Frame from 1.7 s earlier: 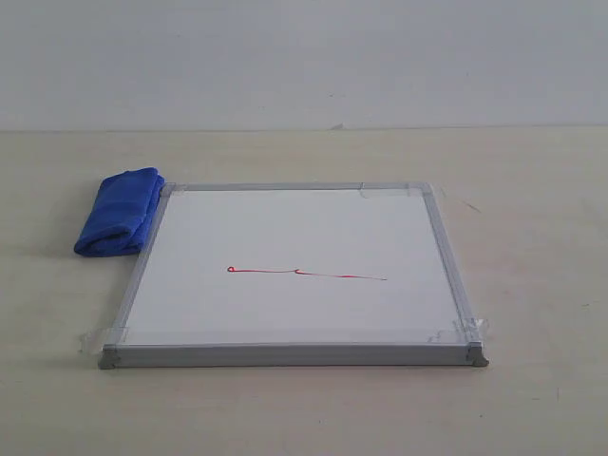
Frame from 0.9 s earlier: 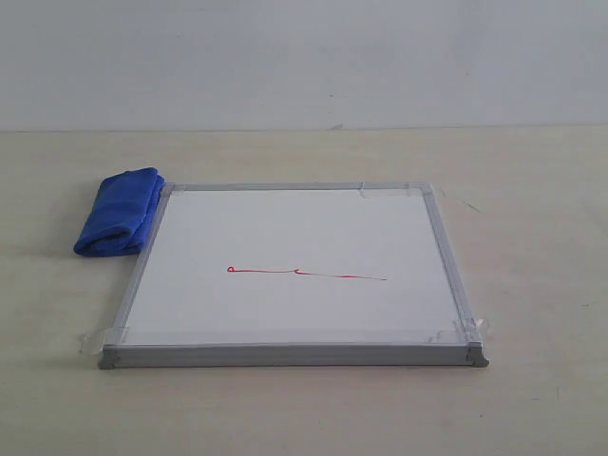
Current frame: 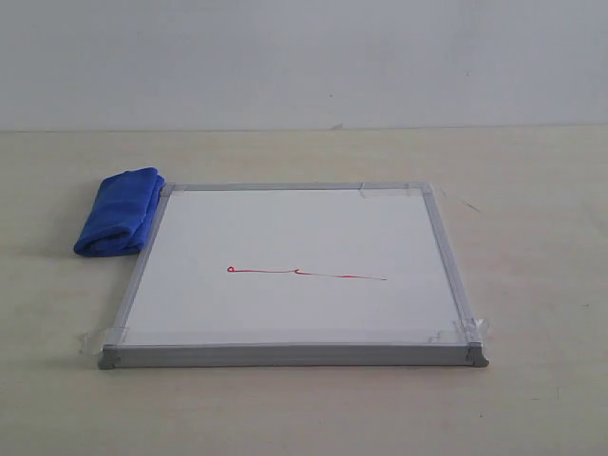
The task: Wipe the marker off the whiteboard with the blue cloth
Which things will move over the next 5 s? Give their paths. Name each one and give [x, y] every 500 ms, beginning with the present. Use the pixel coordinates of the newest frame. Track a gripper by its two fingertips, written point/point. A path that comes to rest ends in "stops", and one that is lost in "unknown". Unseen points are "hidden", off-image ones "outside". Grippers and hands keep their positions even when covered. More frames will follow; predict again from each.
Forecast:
robot's left gripper: outside outside outside outside outside outside [51, 92]/[72, 95] [81, 161]/[147, 165] [80, 202]/[145, 207] [92, 215]/[155, 216] [93, 208]/[156, 210]

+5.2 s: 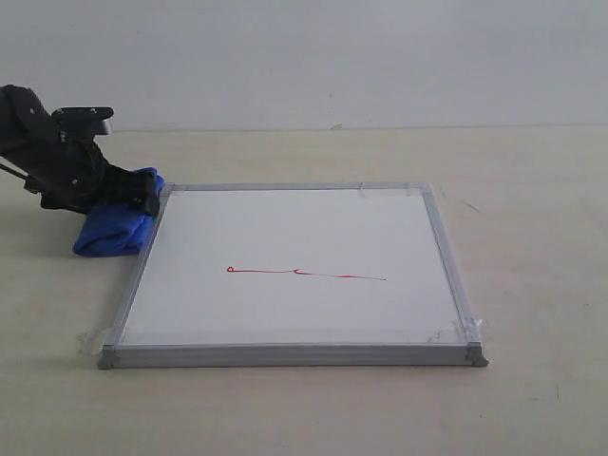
blue cloth: [120, 213] [125, 215] [154, 232] [187, 249] [267, 264] [168, 252] [216, 271] [160, 267] [272, 302] [274, 280] [293, 281]
robot's left gripper: [95, 212]/[158, 213] [121, 209]/[131, 209] [110, 138]/[121, 142] [195, 248]/[204, 253] [295, 276]/[304, 283] [168, 262]/[178, 264] [255, 285]/[264, 293] [169, 271]/[179, 275] [281, 310]/[290, 317] [292, 283]/[301, 288] [371, 326]/[380, 334]

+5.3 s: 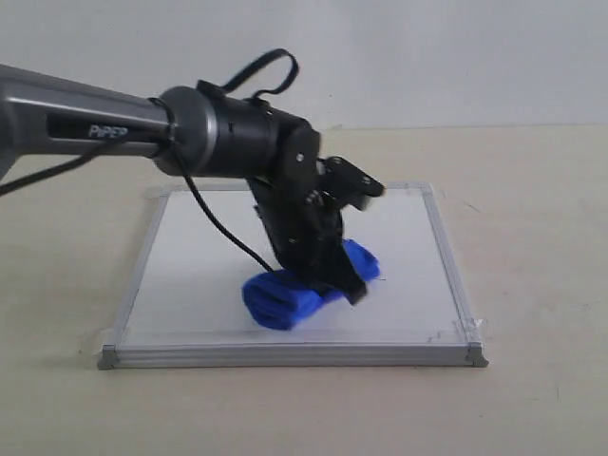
blue cloth: [309, 285] [211, 256] [314, 281] [267, 260] [326, 261] [354, 270] [380, 280] [439, 236] [483, 208] [485, 227] [485, 240]
robot's left gripper: [328, 286]/[337, 294] [227, 257]/[236, 262] [336, 288]/[345, 295] [272, 260]/[282, 264] [355, 267]/[364, 274] [376, 306]/[385, 315] [284, 253]/[294, 257] [455, 220]/[469, 220] [493, 185]/[505, 178] [492, 216]/[503, 209] [482, 235]/[493, 229]

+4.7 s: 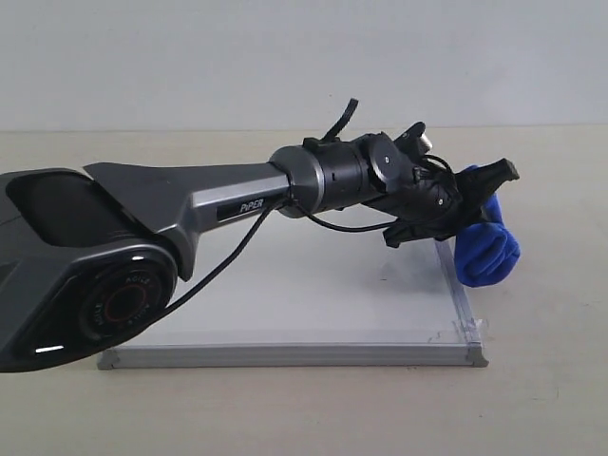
blue cloth: [485, 234] [485, 246] [485, 250] [489, 256] stops
robot's left gripper: [488, 223]/[499, 217] [486, 237]/[497, 231] [487, 242]/[498, 236] [471, 252]/[526, 220] [452, 234]/[502, 213] [386, 217]/[410, 217] [345, 210]/[349, 210] [285, 224]/[289, 225] [195, 261]/[200, 261] [140, 329]/[144, 328] [93, 269]/[97, 270]

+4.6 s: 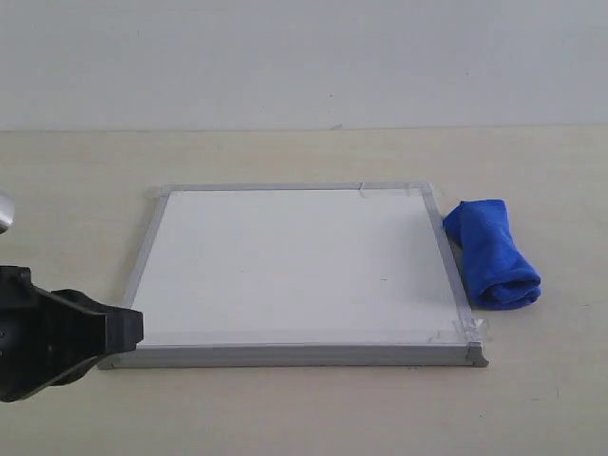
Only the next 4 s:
robot's left gripper: [135, 329]/[139, 329] [67, 244]/[71, 245] outside outside outside outside outside stops

